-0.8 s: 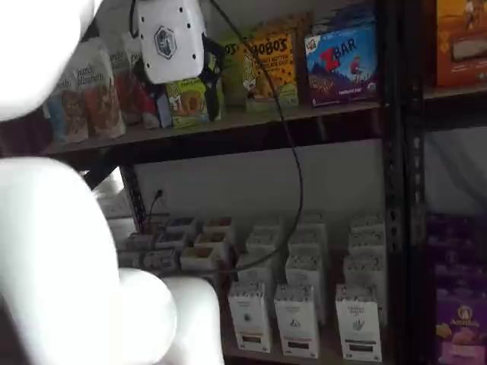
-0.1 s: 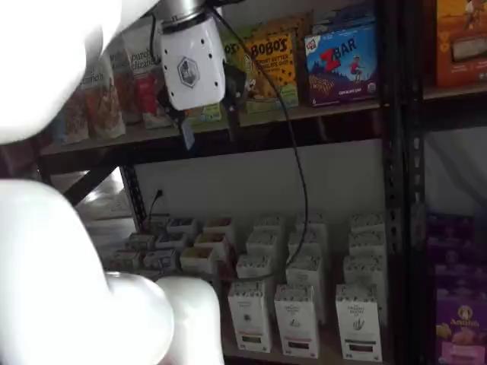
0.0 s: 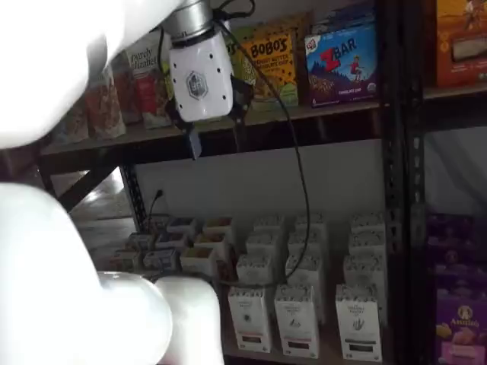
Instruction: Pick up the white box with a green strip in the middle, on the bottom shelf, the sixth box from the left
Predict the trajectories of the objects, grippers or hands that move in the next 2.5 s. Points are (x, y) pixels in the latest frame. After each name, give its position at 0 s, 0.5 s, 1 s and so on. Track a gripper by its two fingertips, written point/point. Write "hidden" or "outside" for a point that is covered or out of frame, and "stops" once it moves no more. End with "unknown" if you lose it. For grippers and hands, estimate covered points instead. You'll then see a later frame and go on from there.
gripper: (198, 152)/(240, 146) (229, 196)/(267, 191) (249, 227)/(286, 222) (263, 255)/(297, 252) (268, 279)/(301, 276) (275, 295)/(307, 294)

